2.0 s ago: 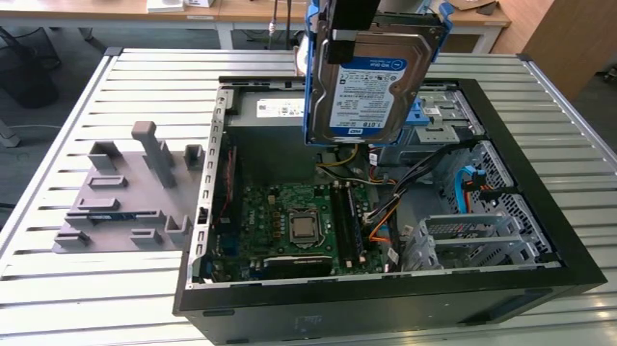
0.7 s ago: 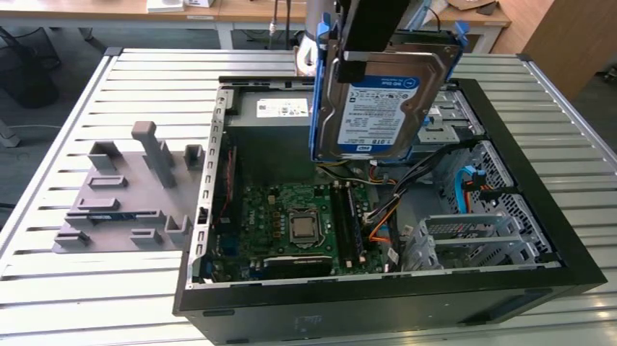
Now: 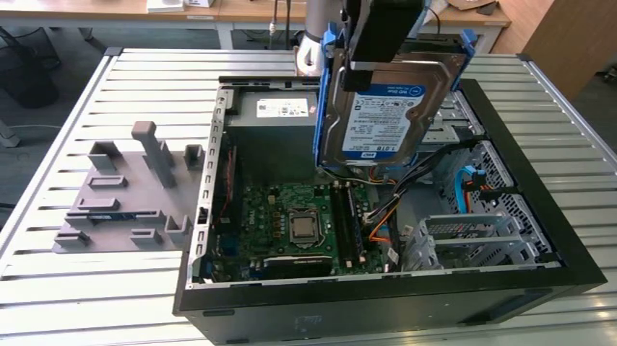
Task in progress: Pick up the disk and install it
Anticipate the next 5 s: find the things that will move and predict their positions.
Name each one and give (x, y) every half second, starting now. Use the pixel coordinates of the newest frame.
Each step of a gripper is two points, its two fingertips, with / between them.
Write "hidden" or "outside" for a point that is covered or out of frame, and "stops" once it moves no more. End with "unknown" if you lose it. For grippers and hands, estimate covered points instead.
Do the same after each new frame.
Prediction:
hard disk in blue caddy: (388, 102) (392, 113) (398, 123) (407, 130) (415, 137) (423, 144) (431, 151) (437, 154) (444, 156) (451, 159) (457, 161)
gripper: (352, 70)/(355, 90) (355, 82)/(358, 103) (365, 88)/(369, 110) (377, 92)/(382, 114) (383, 100)/(388, 122) (388, 110)/(394, 134) (397, 118)/(404, 142) (408, 122)/(416, 146) (413, 124)/(421, 148) (420, 126)/(429, 150) (430, 129)/(440, 152)

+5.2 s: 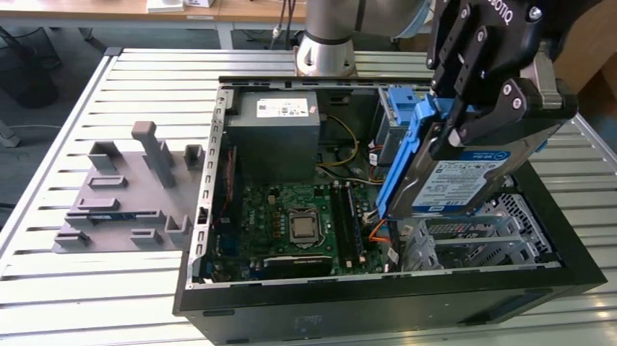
hard disk in blue caddy: (460, 162) (471, 168) (484, 172) (493, 174) (499, 176) (504, 177) (509, 179) (511, 181) (512, 182) stops
gripper: (435, 130)/(444, 154) (447, 137)/(457, 161) (462, 140)/(474, 164) (476, 143)/(488, 167) (478, 144)/(490, 168) (482, 144)/(495, 168) (489, 147)/(501, 171) (490, 150)/(503, 173) (492, 151)/(504, 175) (495, 152)/(508, 176) (496, 155)/(509, 178)

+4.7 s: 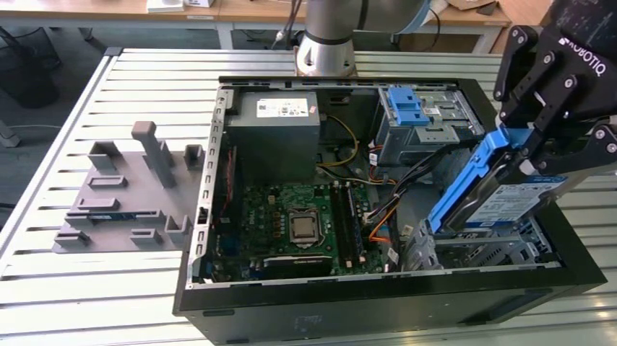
hard disk in blue caddy: (514, 185) (514, 186) (513, 187) (512, 187) (511, 188) (510, 188) (510, 189) (509, 190) (507, 191) stops
gripper: (496, 153)/(508, 177) (496, 155)/(509, 179) (496, 157)/(508, 180) (495, 158)/(508, 181) (495, 158)/(507, 181) (494, 157)/(506, 181) (493, 159)/(505, 182) (492, 160)/(504, 183) (491, 162)/(503, 185) stops

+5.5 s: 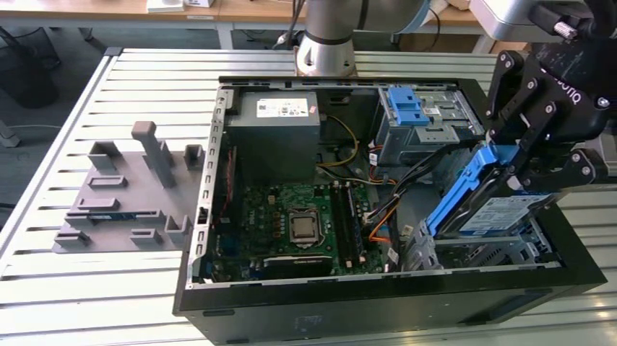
hard disk in blue caddy: (503, 194) (502, 195) (501, 196) (500, 197) (498, 199) (497, 200) (496, 201) (495, 202) (494, 203) stops
gripper: (487, 167)/(499, 190) (486, 169)/(497, 192) (484, 171)/(496, 194) (483, 173)/(494, 195) (482, 174)/(493, 197) (481, 176)/(492, 199) (480, 178)/(490, 200) (478, 179)/(489, 202) (477, 181)/(487, 203) stops

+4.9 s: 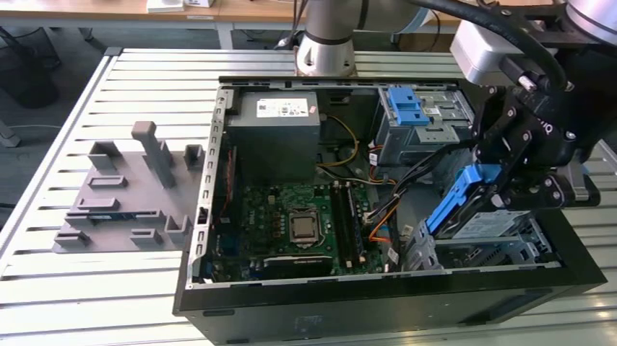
hard disk in blue caddy: (492, 206) (490, 206) (489, 208) (488, 209) (487, 210) (486, 211) (485, 212) (484, 213) stops
gripper: (475, 184)/(485, 206) (474, 186)/(484, 208) (473, 187)/(482, 209) (471, 189)/(481, 211) (470, 190)/(480, 212) (469, 192)/(479, 214) (468, 193)/(477, 215) (467, 194)/(476, 216) stops

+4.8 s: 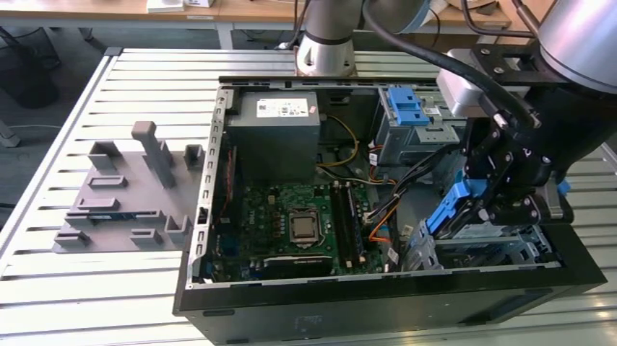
hard disk in blue caddy: (482, 215) (481, 216) (480, 217) (479, 217) (479, 218) (478, 219) (478, 219) (477, 220) (471, 228) (466, 237) (460, 245)

